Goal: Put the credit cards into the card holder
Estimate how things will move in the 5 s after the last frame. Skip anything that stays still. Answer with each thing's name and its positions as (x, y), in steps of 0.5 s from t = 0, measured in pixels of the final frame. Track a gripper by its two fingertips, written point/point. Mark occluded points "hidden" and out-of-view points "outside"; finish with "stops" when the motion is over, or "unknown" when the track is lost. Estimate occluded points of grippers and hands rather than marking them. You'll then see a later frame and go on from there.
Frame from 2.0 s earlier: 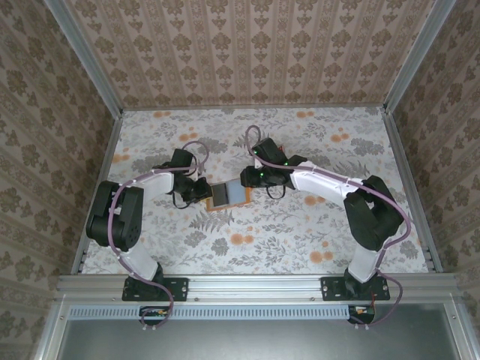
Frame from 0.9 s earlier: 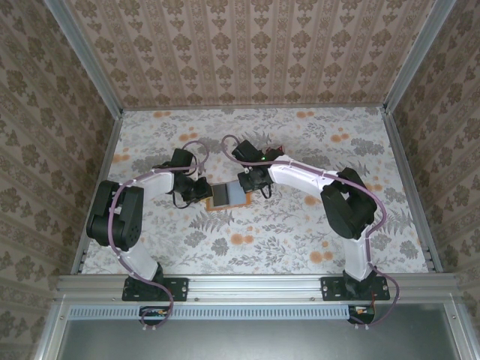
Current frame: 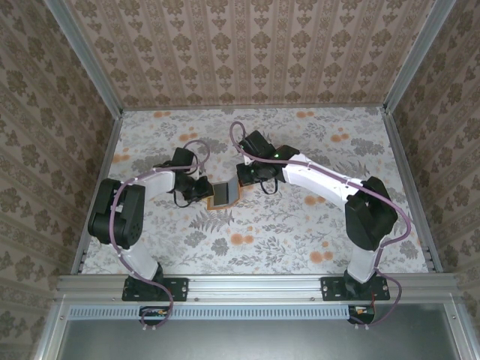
orange card holder: (224, 193) (221, 194) (224, 194) (227, 193) (229, 193) (230, 192) (231, 192) (228, 192) (226, 191) (239, 185) (255, 182)
robot's left gripper: (209, 197)/(212, 196) (212, 196)/(215, 195) (201, 195)/(205, 193) (189, 194)/(195, 192) (190, 191)/(196, 188) (214, 174)/(220, 173) (231, 185)/(237, 184) (220, 193)/(223, 193) (218, 193)/(218, 193) (213, 194)/(214, 194) (204, 189)/(206, 188)
robot's right gripper: (242, 177)/(242, 177) (222, 178)/(222, 178) (218, 185)/(218, 185) (207, 195)/(207, 195) (204, 184)/(213, 184) (239, 175)/(249, 175) (254, 182)/(264, 183) (245, 192)/(256, 194) (228, 193)/(238, 195) (226, 193)/(229, 193) (266, 180)/(270, 179)

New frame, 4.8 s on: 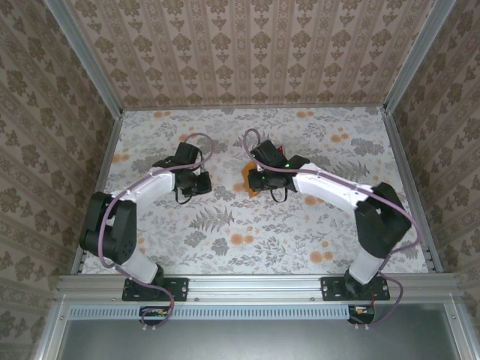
orange card holder: (254, 178) (256, 188) (258, 197) (260, 206) stops
robot's left gripper: (206, 190)/(208, 190) (203, 192)/(205, 192) (201, 193)/(203, 193) (218, 191)/(220, 191) (246, 194)/(248, 194) (248, 197)/(251, 197) (249, 200)/(252, 200) stops
robot's right gripper: (252, 183)/(256, 182) (278, 192)/(281, 190) (251, 211)/(261, 201) (271, 187)/(280, 185) (276, 197)/(282, 196) (274, 196)/(279, 196) (273, 196)/(277, 196) (274, 195)/(274, 195) (267, 202)/(267, 202) (264, 204)/(264, 204) (264, 204)/(264, 204)

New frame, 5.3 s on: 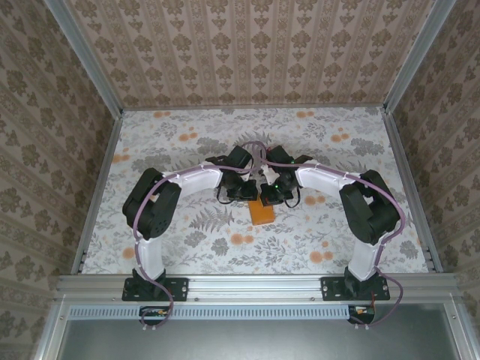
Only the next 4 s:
robot's left gripper: (252, 200)/(254, 200) (252, 200)/(254, 200) (252, 200)/(254, 200) (252, 200)/(254, 200) (236, 187)/(243, 187) (174, 161)/(197, 156) (125, 191)/(152, 178) (123, 192)/(149, 182) (138, 178)/(164, 174)
robot's right gripper: (264, 205)/(264, 205) (263, 207)/(263, 207) (263, 207)/(263, 207) (263, 209)/(263, 209) (261, 202)/(271, 198) (299, 160)/(318, 157) (342, 162)/(371, 170) (340, 168)/(367, 176) (328, 167)/(355, 171)

